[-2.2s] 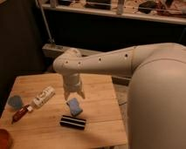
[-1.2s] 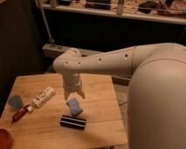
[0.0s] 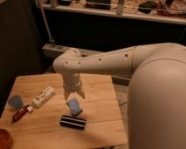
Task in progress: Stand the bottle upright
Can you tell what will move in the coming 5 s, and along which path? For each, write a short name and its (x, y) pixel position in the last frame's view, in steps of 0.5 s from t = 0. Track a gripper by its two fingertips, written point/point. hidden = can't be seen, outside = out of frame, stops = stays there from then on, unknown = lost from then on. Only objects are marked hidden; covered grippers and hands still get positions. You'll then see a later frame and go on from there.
robot's right gripper: (66, 98)/(84, 96) (66, 98)/(84, 96) (60, 96)/(77, 90) (57, 94)/(70, 83) (55, 96)/(62, 81) (51, 94)/(56, 79) (49, 95)/(53, 80) (50, 95)/(53, 80) (48, 95)/(47, 79) (48, 96)/(42, 81) (45, 97)/(37, 84)

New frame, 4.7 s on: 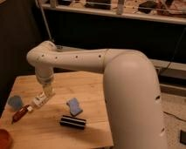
robot's right gripper: (48, 97)/(40, 83) (44, 99)/(35, 86) (41, 103)/(32, 92) (38, 107)/(27, 97) (36, 108)/(25, 98) (34, 110)/(22, 101) (34, 110)/(23, 101) (34, 112)/(24, 102) (34, 113)/(23, 104) stops

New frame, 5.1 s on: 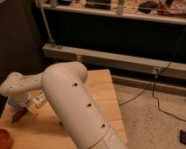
white labeled bottle: (42, 98) (42, 99) (42, 99) (42, 99) (42, 99) (42, 99) (42, 98) (41, 96) (41, 94) (41, 91) (41, 90)
robot's right gripper: (34, 114)/(24, 105) (33, 114)/(25, 106) (33, 114)/(25, 107) (31, 111)/(29, 109) (31, 111)/(29, 109) (31, 111)/(29, 109) (30, 109)/(28, 107) (29, 105)/(28, 103) (28, 103)/(26, 101) (24, 102)/(22, 100) (23, 100)/(21, 98)

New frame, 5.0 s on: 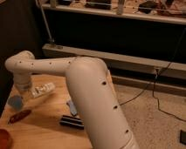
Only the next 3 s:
robot's right gripper: (23, 100)/(21, 98) (23, 97)/(22, 95) (24, 95)/(23, 93) (26, 94)/(24, 91) (27, 92)/(26, 89) (28, 91)/(27, 88) (30, 89)/(29, 87)

